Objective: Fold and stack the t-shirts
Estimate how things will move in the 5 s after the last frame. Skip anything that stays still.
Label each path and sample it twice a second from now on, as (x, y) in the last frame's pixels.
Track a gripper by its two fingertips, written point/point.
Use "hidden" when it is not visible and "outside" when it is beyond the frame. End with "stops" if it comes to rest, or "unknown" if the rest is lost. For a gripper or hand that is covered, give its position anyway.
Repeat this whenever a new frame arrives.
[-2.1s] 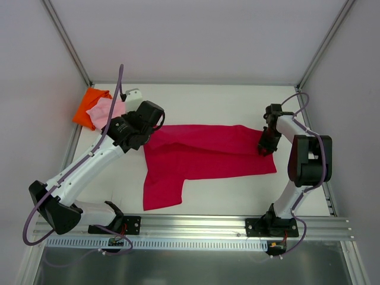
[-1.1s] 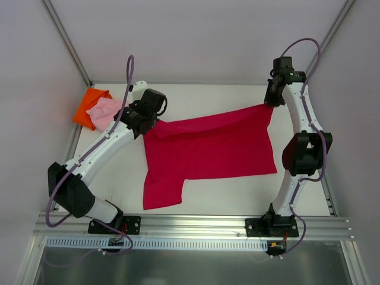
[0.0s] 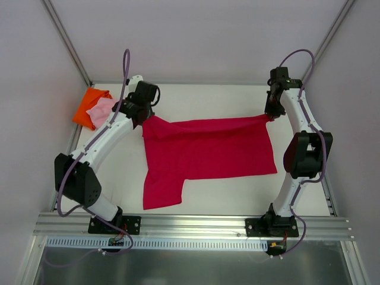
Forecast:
red t-shirt: (202, 155) (202, 155) (201, 154) (201, 152) (203, 147) (205, 142) (205, 144) (205, 148) (205, 151) stops
robot's left gripper: (142, 113)/(143, 113) (152, 88)/(152, 88) (147, 91)/(147, 90) (147, 111)/(148, 111) (155, 80)/(155, 80) (145, 84)/(145, 83) (140, 85)/(140, 85) (138, 94)/(138, 94) (145, 108)/(146, 108) (143, 120)/(144, 120) (143, 127)/(144, 126)
robot's right gripper: (272, 118)/(272, 119) (271, 121)/(271, 121) (271, 124)/(271, 124) (270, 125)/(270, 125) (265, 119)/(265, 119) (283, 107)/(283, 107) (278, 110)/(278, 111) (259, 121)/(259, 121) (268, 119)/(268, 119) (272, 125)/(272, 125) (271, 128)/(271, 128)

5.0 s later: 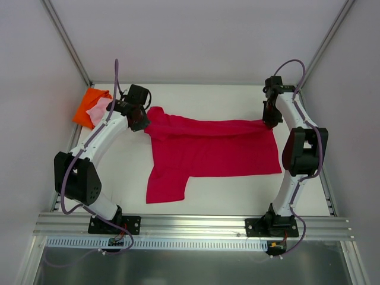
red t-shirt: (205, 152) (205, 153) (205, 152) (206, 152) (206, 152) (206, 152) (206, 152) (205, 152) (202, 154) (199, 155) (197, 156)
robot's left gripper: (143, 128)/(144, 127) (147, 136)/(147, 136) (140, 136)/(154, 131) (144, 148)/(156, 143) (142, 169)/(154, 166) (149, 162)/(160, 159) (153, 163)/(164, 160) (159, 162)/(160, 162) (153, 161)/(153, 161) (147, 162)/(148, 162) (146, 162)/(146, 161)
robot's right gripper: (271, 128)/(271, 128) (271, 129)/(272, 129) (263, 129)/(280, 131) (262, 133)/(280, 135) (260, 145)/(277, 148) (262, 155)/(280, 160) (271, 167)/(288, 173) (271, 169)/(289, 176) (268, 169)/(285, 176) (264, 169)/(279, 176) (261, 169)/(273, 175)

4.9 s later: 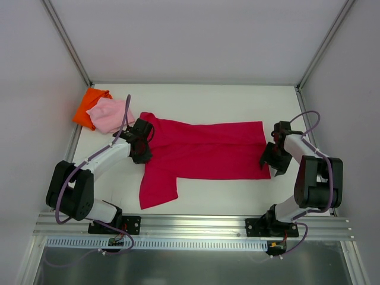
red t-shirt: (197, 156) (197, 156) (195, 152) (193, 145) (191, 139) (191, 136) (189, 129) (191, 124) (188, 124) stops
robot's left gripper: (146, 162)/(146, 161) (146, 161)/(146, 161) (145, 157)/(146, 157) (144, 137)/(144, 137) (144, 134)/(144, 134) (145, 124)/(145, 124) (145, 107)/(146, 107) (144, 107)/(144, 107) (146, 106)/(146, 106) (134, 107)/(150, 102) (150, 115)/(164, 110)
robot's right gripper: (262, 169)/(275, 174) (260, 172)/(267, 175) (262, 168)/(262, 168) (261, 154)/(262, 154) (264, 131)/(264, 131) (263, 131)/(264, 132) (263, 129)/(263, 129) (261, 122)/(261, 122) (258, 109)/(268, 112) (254, 111)/(269, 115) (250, 109)/(264, 112)

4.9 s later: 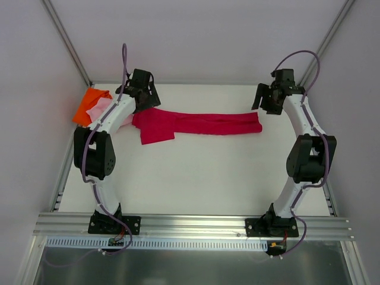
robot's left gripper: (141, 110)/(156, 105) (160, 121)/(173, 117) (159, 135)/(172, 132) (149, 152)/(164, 149) (164, 106)/(179, 102) (165, 125)/(180, 122) (169, 138)/(184, 135) (168, 142)/(183, 140) (163, 133)/(177, 129) (159, 133)/(174, 129) (158, 135)/(172, 131)
robot's right gripper: (253, 109)/(267, 112) (244, 114)/(258, 117) (246, 111)/(261, 113) (245, 113)/(260, 115) (234, 112)/(247, 115) (231, 106)/(243, 108) (226, 120)/(238, 123) (229, 128)/(241, 130) (230, 135)/(243, 136) (235, 106)/(247, 107) (239, 122)/(256, 123)

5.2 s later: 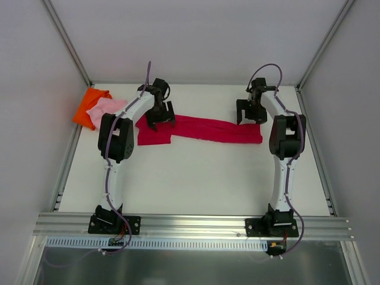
red t-shirt: (188, 128) (187, 132) (189, 132) (191, 132) (191, 132) (191, 133) (193, 138) (195, 144) stops
robot's left gripper: (157, 131)/(172, 127) (155, 130)/(169, 125) (160, 127)/(174, 122) (163, 125)/(176, 119) (162, 124)/(175, 118) (160, 124)/(172, 116) (164, 121)/(175, 110) (183, 121)/(195, 113) (186, 122)/(199, 114) (192, 122)/(205, 115) (186, 118)/(200, 111)
robot's right gripper: (238, 125)/(255, 126) (235, 135)/(253, 134) (221, 142)/(238, 139) (223, 144)/(241, 140) (236, 127)/(254, 122) (238, 139)/(256, 134) (220, 155)/(237, 147) (212, 164)/(228, 155) (203, 174)/(219, 166) (192, 183)/(205, 174) (196, 183)/(210, 172)

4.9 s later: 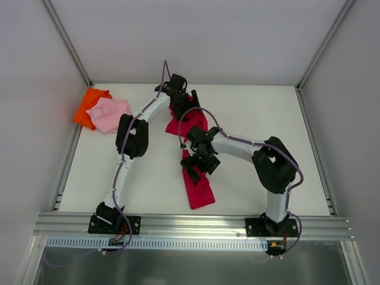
red t-shirt: (192, 145) (192, 145) (192, 145) (192, 145) (192, 145) (193, 146) (193, 146) (194, 147) (191, 149) (184, 153) (183, 153)
robot's left gripper: (188, 120)/(202, 113) (172, 87)/(189, 80) (169, 129)/(185, 125) (177, 165)/(192, 161) (188, 186)/(201, 182) (175, 188)/(192, 183) (189, 183)/(205, 179) (191, 185)/(196, 184) (186, 187)/(186, 186) (164, 197)/(183, 195) (178, 159)/(197, 158)
robot's right gripper: (195, 184)/(209, 174) (207, 155)/(223, 143) (241, 119)/(264, 115) (246, 108)/(269, 106) (244, 103)/(267, 101) (241, 110)/(263, 109) (239, 108)/(261, 107) (239, 106)/(261, 105) (238, 105)/(260, 104) (230, 107)/(251, 106) (209, 121)/(225, 122)

